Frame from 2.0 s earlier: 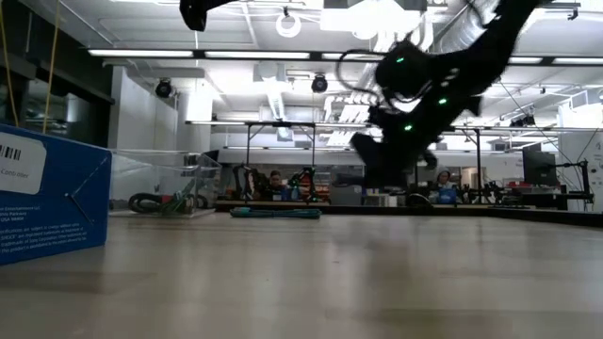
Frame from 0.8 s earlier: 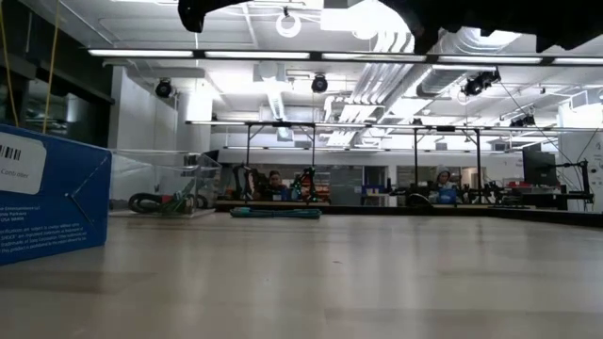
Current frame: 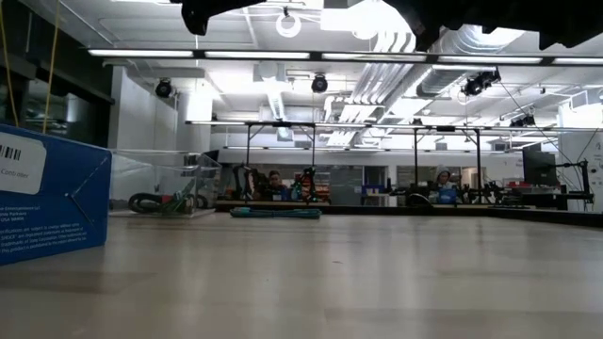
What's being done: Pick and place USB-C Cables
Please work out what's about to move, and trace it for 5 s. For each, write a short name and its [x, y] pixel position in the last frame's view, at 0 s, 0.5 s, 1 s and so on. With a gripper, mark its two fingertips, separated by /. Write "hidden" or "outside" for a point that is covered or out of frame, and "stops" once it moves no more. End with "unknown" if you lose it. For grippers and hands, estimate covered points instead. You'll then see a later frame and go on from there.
dark bundled USB-C cable: hidden hidden hidden hidden [306, 6] [305, 12] [291, 19] [224, 41] [200, 50] [193, 47] [187, 42]
robot's left gripper: outside outside outside outside outside outside outside [241, 18]/[241, 18] [218, 25]/[218, 25] [223, 29]/[223, 29] [200, 40]/[200, 40]
robot's right gripper: outside outside outside outside/[298, 0] [298, 5]/[297, 7] [299, 7]/[295, 30] [305, 4]/[302, 32] [378, 26]/[378, 46] outside/[402, 14] outside/[402, 15] outside/[401, 23]

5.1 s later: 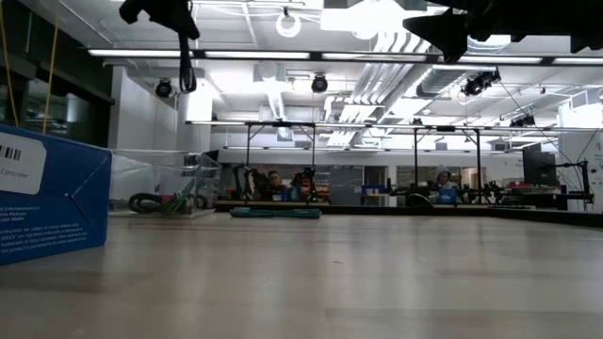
dark bundled USB-C cable: [186, 40] [185, 71] [174, 141] [168, 167] [164, 180] [161, 189] [159, 194] stops
robot's left gripper: [197, 37]/[197, 37] [197, 64]/[197, 64] [189, 145]/[189, 145] [189, 169]/[189, 169] [164, 186]/[165, 186] [179, 185]/[181, 185] [175, 185]/[182, 185] [172, 184]/[184, 186] [179, 171]/[192, 172] [209, 99]/[220, 97] [258, 61]/[266, 50]

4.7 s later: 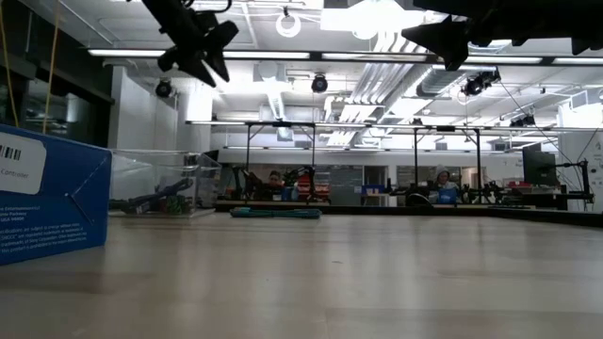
robot's left gripper: [215, 85]/[227, 81] [276, 20]/[279, 3] outside [264, 30]/[265, 14] [264, 29]/[265, 14] [264, 31]/[265, 15] [267, 120]/[277, 117] [281, 174]/[291, 173] [275, 208]/[285, 210] [268, 212]/[277, 215] [266, 216]/[272, 219]

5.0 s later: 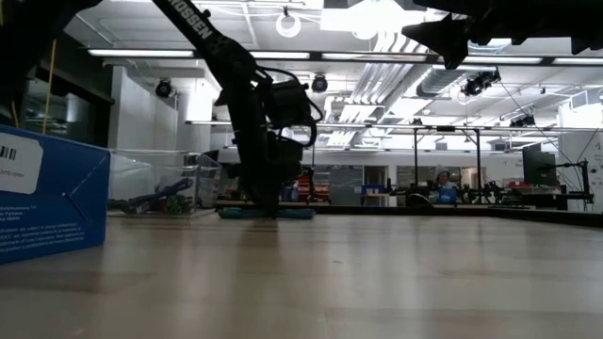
teal bundled USB-C cable: [267, 214] [267, 214] [302, 168] [335, 64] [323, 35] [297, 7] [276, 8] [255, 14] [235, 20] [198, 63] [199, 81]
robot's left gripper: [266, 216]/[272, 219] [269, 217]/[269, 217] [301, 182]/[301, 182] [343, 60]/[343, 60] [326, 35]/[326, 35] outside outside outside outside [198, 67]/[198, 67] [207, 71]/[207, 71]

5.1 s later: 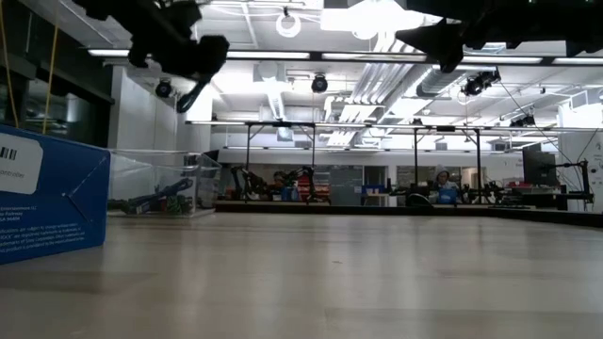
teal bundled USB-C cable: [200, 83] [186, 115] [165, 169] [158, 186] [158, 186] [157, 192] stops
robot's left gripper: [207, 79]/[207, 79] [190, 112]/[190, 112] [171, 167]/[171, 167] [165, 187]/[165, 187] [164, 187]/[166, 188] [161, 186]/[170, 188] [161, 185]/[175, 188] [189, 150]/[203, 149] [193, 100]/[206, 96] [250, 43]/[254, 27] outside

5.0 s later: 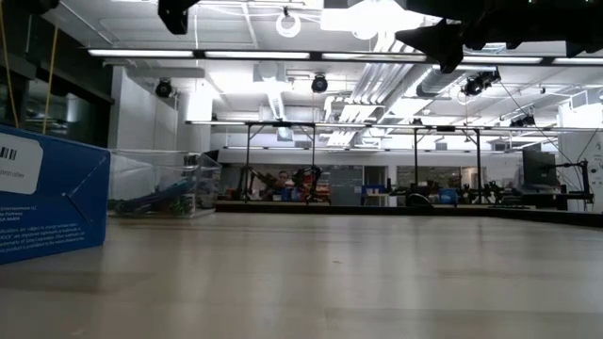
robot's left gripper: outside outside [219, 0]/outside outside outside [170, 6]/[170, 6] [163, 58]/[163, 58] [158, 89]/[158, 89] [157, 74]/[157, 74] stops
robot's right gripper: [405, 8]/[396, 35] [405, 7]/[396, 35] [405, 9]/[396, 36] [405, 9]/[396, 37] [405, 9]/[396, 36] [405, 11]/[396, 38] [405, 12]/[396, 39] [405, 11]/[396, 40] [405, 13]/[396, 41] [401, 20]/[396, 45] [410, 33]/[410, 35]

